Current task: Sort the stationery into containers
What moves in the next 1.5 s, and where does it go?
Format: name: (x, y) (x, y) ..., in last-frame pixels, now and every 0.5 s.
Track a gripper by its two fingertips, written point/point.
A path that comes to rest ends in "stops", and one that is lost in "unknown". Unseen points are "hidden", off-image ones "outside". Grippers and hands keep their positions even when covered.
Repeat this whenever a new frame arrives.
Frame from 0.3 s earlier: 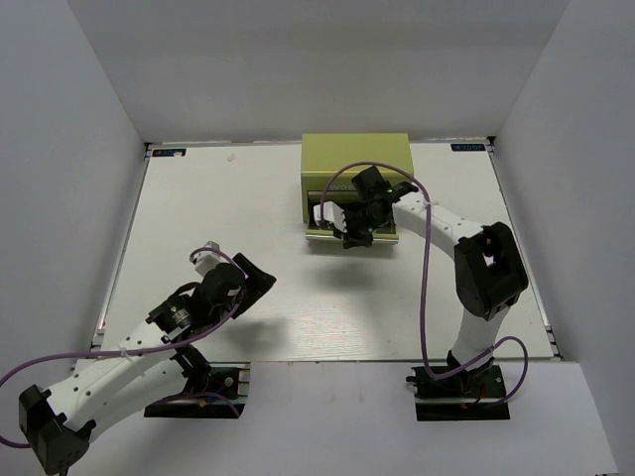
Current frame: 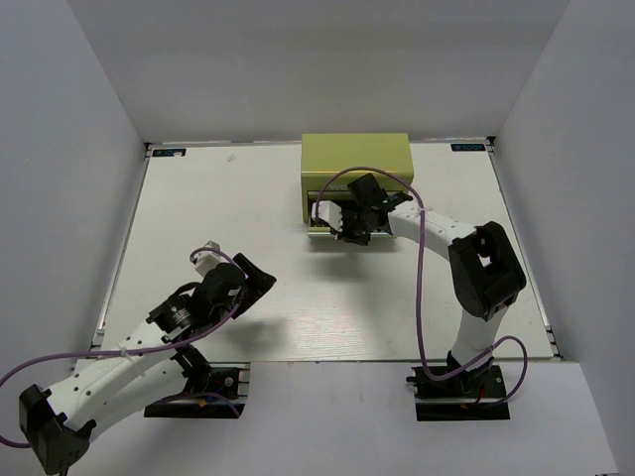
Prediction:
green drawer with silver handle: (352, 206) (353, 191) stops
robot's left gripper: (252, 296)/(273, 278) (252, 296)/(273, 278) (253, 295)/(273, 278) (260, 287)/(285, 271)
robot's right gripper: (347, 239)/(347, 239) (355, 213)/(355, 213) (355, 214)/(355, 214) (340, 222)/(356, 195)

